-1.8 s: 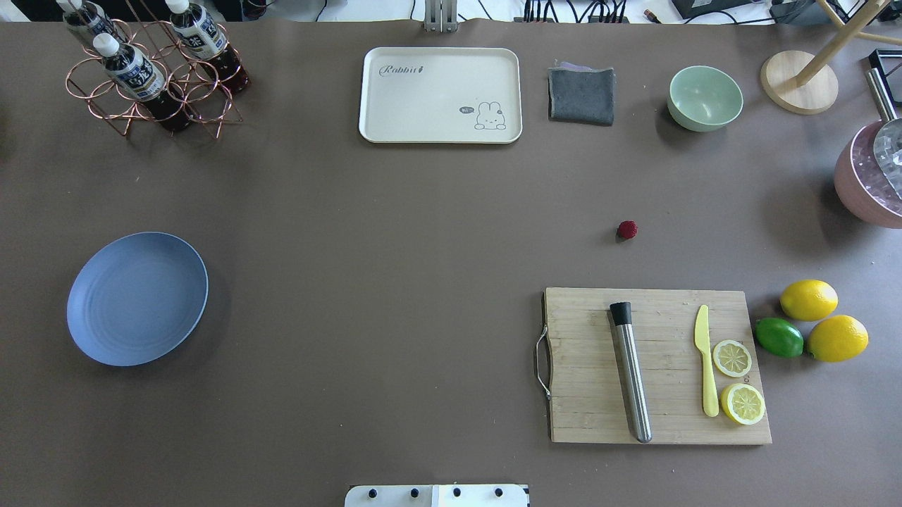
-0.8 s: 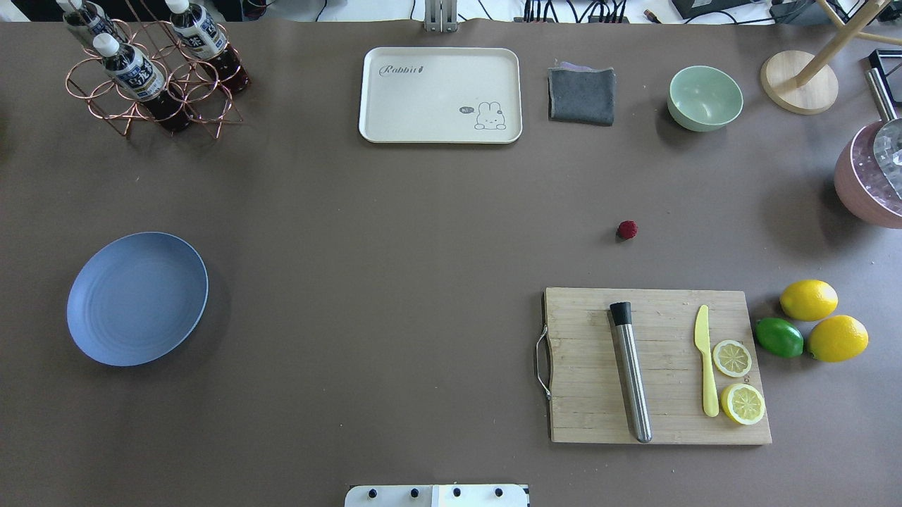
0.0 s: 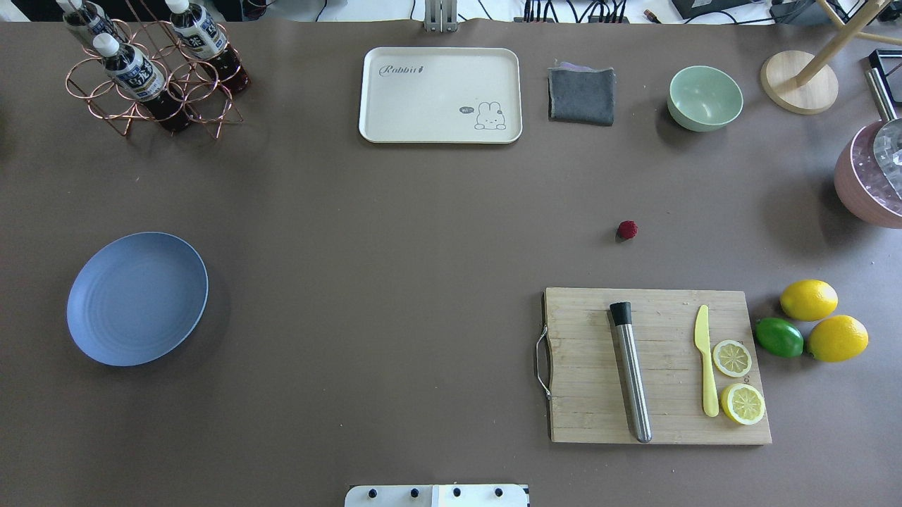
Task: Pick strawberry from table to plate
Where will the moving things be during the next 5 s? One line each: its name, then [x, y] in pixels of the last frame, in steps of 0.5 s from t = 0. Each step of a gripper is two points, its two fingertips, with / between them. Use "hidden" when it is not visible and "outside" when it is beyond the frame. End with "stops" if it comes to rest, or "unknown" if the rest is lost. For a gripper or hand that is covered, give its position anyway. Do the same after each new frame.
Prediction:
blue plate: [138, 299] [138, 299] [138, 299] [138, 299] [138, 299] [138, 299] [138, 299] [148, 297] [196, 264] [266, 224] [378, 221]
robot's left gripper: outside outside outside outside outside/[39, 241] [64, 268]/[101, 275] [78, 275]/[109, 281] [98, 277]/[104, 278] [138, 253]/[140, 253] [235, 206]/[237, 206] [320, 215]/[322, 215]

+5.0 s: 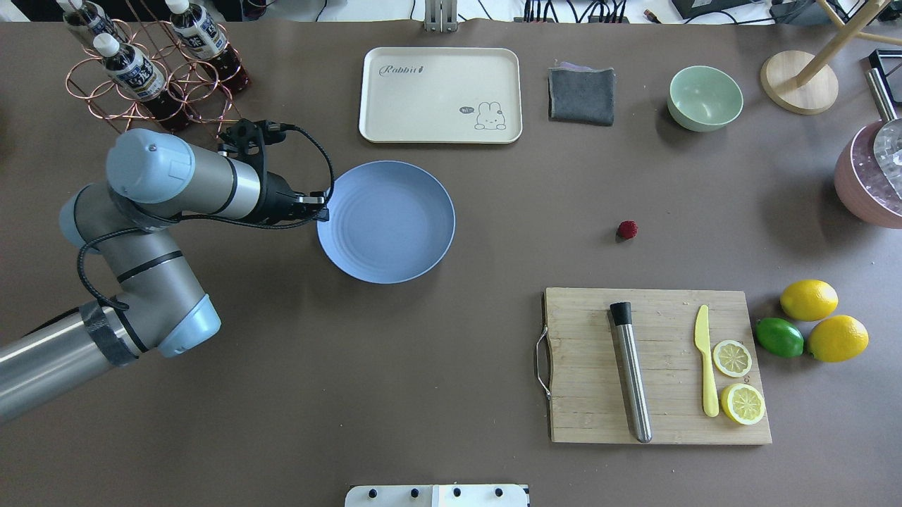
blue plate: [386, 221] [423, 231] [429, 233] stops
robot's left gripper: [324, 216]/[326, 216] [364, 228]/[366, 228] [359, 225]/[372, 223] [285, 222]/[329, 221] [133, 204]/[182, 214] outside outside outside outside stops
robot's right gripper: outside outside [900, 236]/outside [834, 212]/[887, 209] [719, 209]/[772, 211] [647, 221]/[699, 223] [626, 224]/[679, 225] [623, 232]/[673, 231] [598, 228]/[646, 227] [600, 230]/[641, 229] [606, 232]/[634, 232]

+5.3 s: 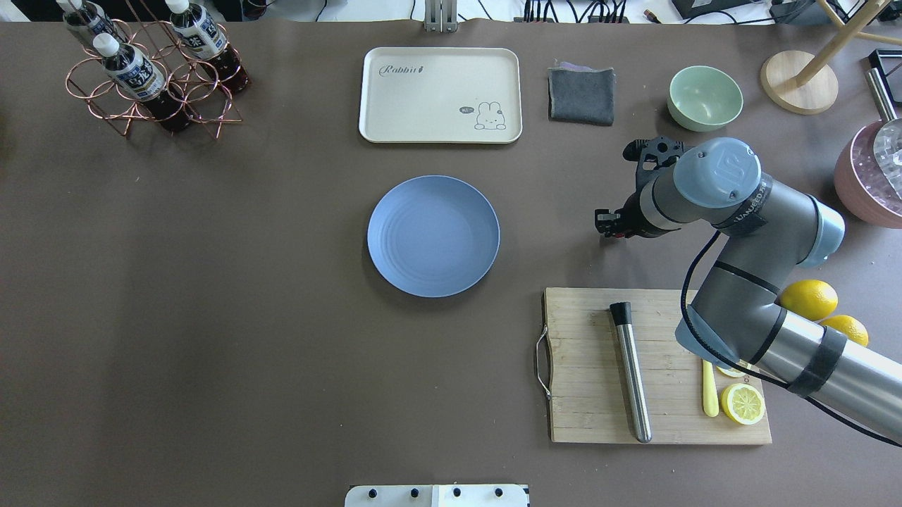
red strawberry: hidden [576, 221] [517, 218] hidden hidden hidden hidden [428, 238] stops
robot's right gripper: [604, 230]/[621, 230] [566, 218]/[583, 220] [500, 217]/[518, 221] [437, 222]/[454, 228] [426, 241]/[443, 247] [424, 240]/[440, 246] [413, 231]/[446, 241] [427, 191]/[476, 207] [557, 160]/[610, 166] [737, 168]/[794, 162] outside

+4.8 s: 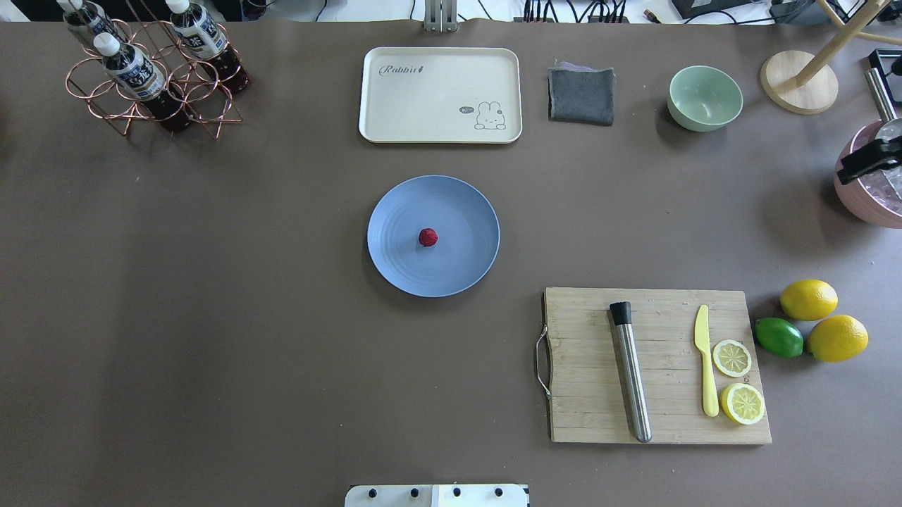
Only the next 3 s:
robot's right gripper: [839, 178]/[897, 167] outside outside outside outside stops

